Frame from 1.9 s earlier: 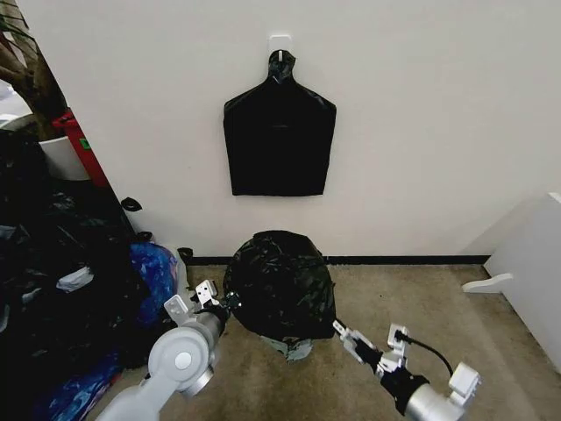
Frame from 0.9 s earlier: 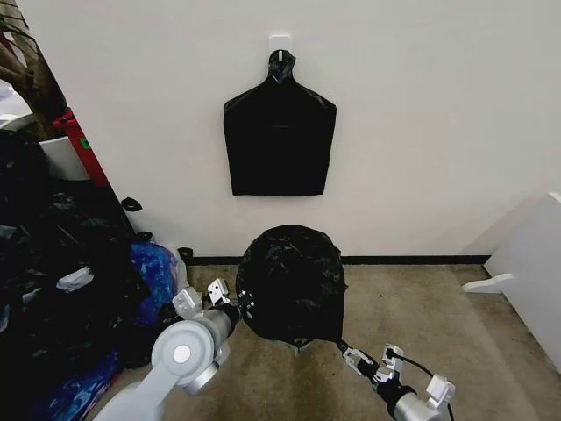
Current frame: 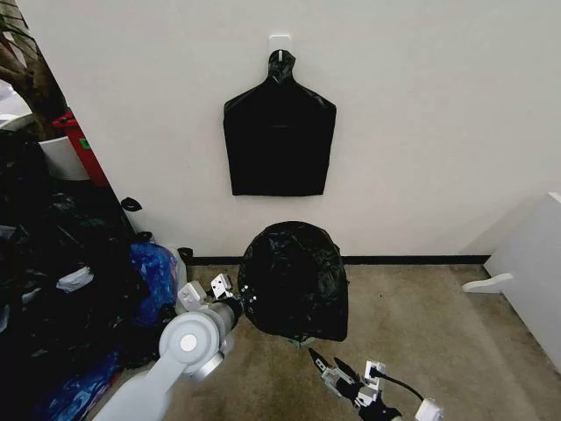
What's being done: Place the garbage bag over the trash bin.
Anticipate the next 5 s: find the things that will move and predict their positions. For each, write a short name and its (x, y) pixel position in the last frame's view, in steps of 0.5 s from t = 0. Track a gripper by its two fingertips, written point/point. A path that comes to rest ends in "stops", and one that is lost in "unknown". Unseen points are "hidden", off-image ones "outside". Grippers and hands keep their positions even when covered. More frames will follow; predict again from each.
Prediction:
black garbage bag: (295, 282) (299, 283) (301, 284) (295, 286) (292, 290) (297, 300) (305, 307) (312, 311) (318, 317) (317, 320) (298, 309)
white trash bin: (295, 286) (299, 286) (302, 283) (295, 282) (292, 288) (297, 297) (305, 304) (311, 309) (317, 314) (316, 317) (298, 306)
robot's left gripper: (254, 289)/(255, 288) (258, 289)/(258, 289) (260, 288)/(261, 288) (258, 288)/(258, 288) (247, 273)/(247, 273) (258, 274)/(258, 274) (268, 274)/(268, 275) (271, 273)/(272, 273) (277, 277)/(277, 277) (275, 282)/(275, 282) (250, 281)/(251, 281)
robot's right gripper: (330, 356)/(311, 350) (322, 350)/(303, 341) (333, 360)/(311, 350) (348, 367)/(323, 361) (403, 344)/(377, 345) (398, 270)/(379, 261) (379, 275)/(357, 271) (386, 278)/(364, 275) (400, 279)/(377, 274) (404, 272)/(381, 267) (390, 248)/(359, 247)

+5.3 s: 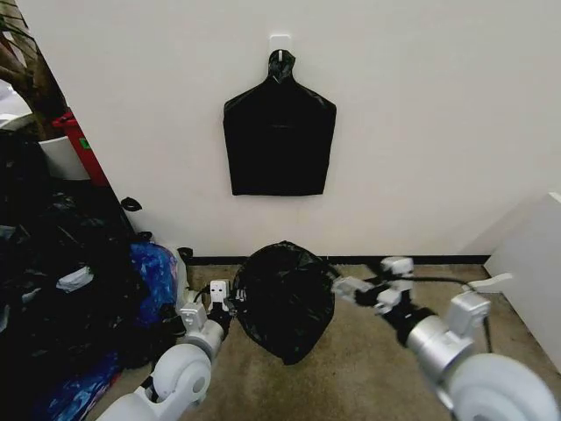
black garbage bag: (285, 299) (291, 298) (297, 296) (300, 294) (303, 292) (305, 290) (305, 289) (306, 287) (307, 287) (310, 288) (318, 294)
white trash bin: (286, 297) (292, 296) (297, 294) (300, 293) (303, 291) (305, 289) (305, 288) (306, 286) (307, 286) (310, 286) (317, 292)
robot's left gripper: (245, 280)/(245, 280) (246, 275)/(246, 275) (255, 273)/(255, 273) (261, 269)/(261, 269) (259, 266)/(260, 266) (262, 266)/(262, 266) (267, 266)/(267, 266) (262, 264)/(262, 264) (262, 263)/(262, 263) (262, 262)/(262, 262) (272, 266)/(272, 266)
robot's right gripper: (354, 258)/(323, 263) (303, 294)/(289, 296) (299, 284)/(299, 284) (303, 291)/(303, 291) (302, 285)/(302, 285) (300, 281)/(300, 281) (304, 275)/(304, 275) (298, 288)/(297, 288) (292, 279)/(292, 279) (306, 275)/(305, 275) (319, 273)/(319, 273)

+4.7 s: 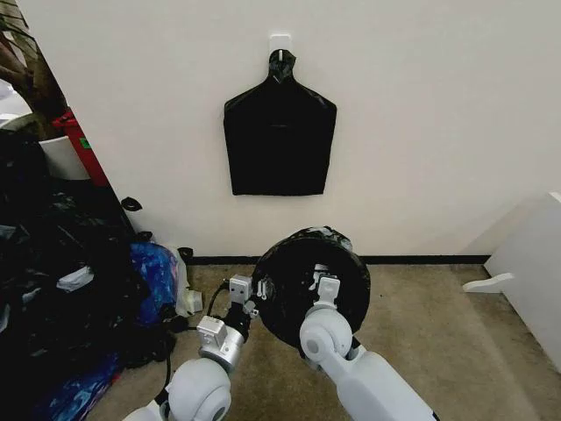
black garbage bag: (312, 289) (321, 298) (327, 303) (318, 292) (316, 287) (320, 294) (323, 298) (326, 301) (329, 301) (323, 297) (312, 294)
white trash bin: (312, 287) (320, 295) (325, 299) (318, 290) (316, 287) (320, 292) (322, 295) (326, 297) (328, 298) (323, 295) (312, 292)
robot's left gripper: (265, 263)/(265, 263) (278, 270)/(278, 270) (282, 273)/(282, 274) (272, 266)/(272, 266) (270, 262)/(270, 262) (273, 267)/(273, 267) (275, 265)/(275, 266) (280, 273)/(281, 273) (282, 272)/(282, 272) (281, 270)/(281, 270) (276, 271)/(276, 271)
robot's right gripper: (311, 274)/(311, 274) (325, 273)/(325, 273) (324, 274)/(324, 274) (304, 283)/(304, 283) (302, 282)/(302, 282) (311, 270)/(311, 270) (316, 273)/(316, 273) (312, 260)/(312, 260) (309, 263)/(309, 263) (314, 269)/(314, 269) (310, 269)/(310, 269)

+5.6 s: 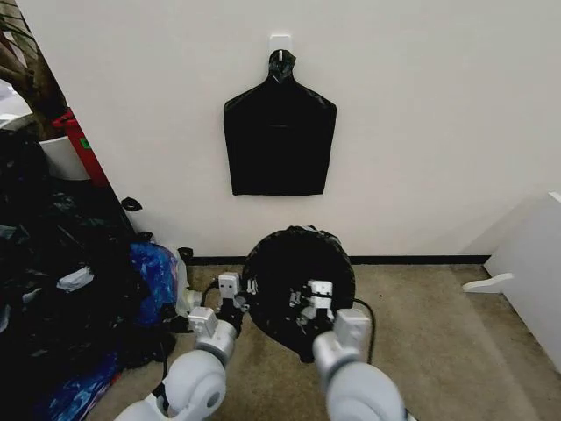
black garbage bag: (299, 290) (292, 286) (286, 281) (284, 277) (285, 274) (288, 274) (291, 275) (294, 275) (295, 275) (296, 274) (299, 272)
white trash bin: (299, 289) (293, 284) (287, 280) (287, 276) (291, 274) (293, 273) (296, 273) (299, 273) (300, 273) (301, 272) (305, 271)
robot's left gripper: (254, 265)/(254, 265) (242, 271)/(242, 271) (241, 282)/(241, 282) (245, 284)/(245, 284) (250, 286)/(251, 286) (253, 285)/(253, 285) (255, 286)/(255, 286) (258, 287)/(258, 287) (258, 286)/(258, 286) (260, 286)/(260, 286) (263, 285)/(263, 285)
robot's right gripper: (291, 280)/(291, 280) (335, 235)/(327, 234) (381, 282)/(368, 280) (366, 322)/(355, 318) (350, 322)/(332, 318) (355, 322)/(336, 317) (352, 322)/(333, 318) (354, 315)/(334, 309) (351, 336)/(331, 333) (336, 340)/(316, 336) (346, 339)/(325, 334)

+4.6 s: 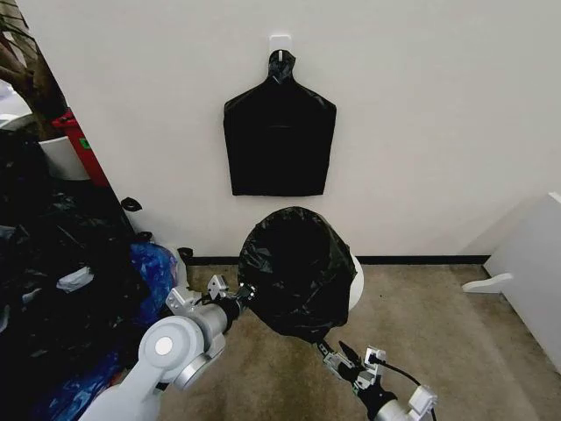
black garbage bag: (296, 274) (300, 271) (292, 272) (293, 278) (306, 295) (320, 312) (325, 320) (325, 324) (324, 327) (323, 325) (322, 322)
white trash bin: (302, 272) (306, 270) (295, 271) (293, 280) (306, 294) (319, 308) (324, 316) (324, 319) (324, 322) (322, 321) (320, 319)
robot's left gripper: (261, 286)/(261, 286) (264, 286)/(264, 286) (251, 275)/(251, 275) (253, 259)/(253, 259) (271, 265)/(271, 266) (279, 272)/(279, 272) (278, 273)/(278, 273) (281, 274)/(282, 274) (286, 279)/(286, 279) (292, 285)/(292, 285) (277, 280)/(277, 280)
robot's right gripper: (336, 340)/(316, 335) (348, 340)/(326, 335) (377, 346)/(353, 349) (427, 267)/(413, 257) (398, 261)/(375, 259) (398, 258)/(374, 258) (413, 254)/(388, 252) (381, 248)/(355, 255) (390, 261)/(363, 267) (407, 259)/(380, 261) (391, 242)/(364, 236)

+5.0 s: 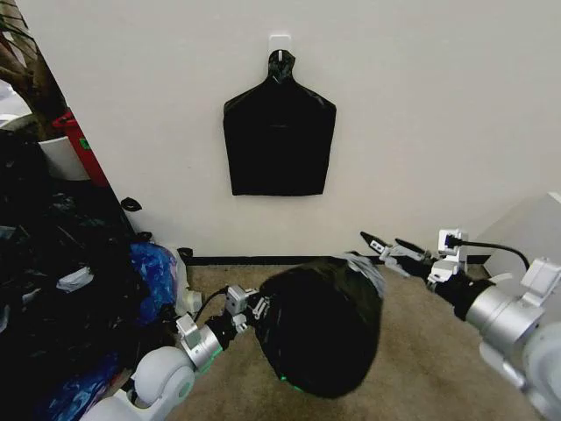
black garbage bag: (322, 322) (294, 298) (309, 310) (313, 309) (314, 305) (314, 300) (314, 296) (317, 295) (316, 297) (317, 299) (321, 302)
white trash bin: (320, 319) (294, 297) (309, 309) (313, 307) (314, 303) (314, 299) (314, 295) (316, 293) (316, 295) (317, 297) (321, 300)
robot's left gripper: (277, 280)/(277, 280) (255, 278)/(255, 278) (268, 292)/(268, 292) (272, 291)/(272, 291) (274, 286)/(274, 286) (271, 278)/(271, 278) (271, 271)/(271, 271) (274, 272)/(274, 272) (273, 272)/(273, 272) (273, 277)/(273, 277) (277, 279)/(277, 279)
robot's right gripper: (391, 242)/(364, 236) (343, 271)/(311, 280) (301, 287)/(277, 300) (299, 284)/(295, 284) (302, 280)/(302, 280) (302, 281)/(302, 281) (299, 288)/(299, 288) (310, 287)/(310, 287) (304, 283)/(304, 283) (296, 276)/(296, 276) (303, 274)/(303, 274)

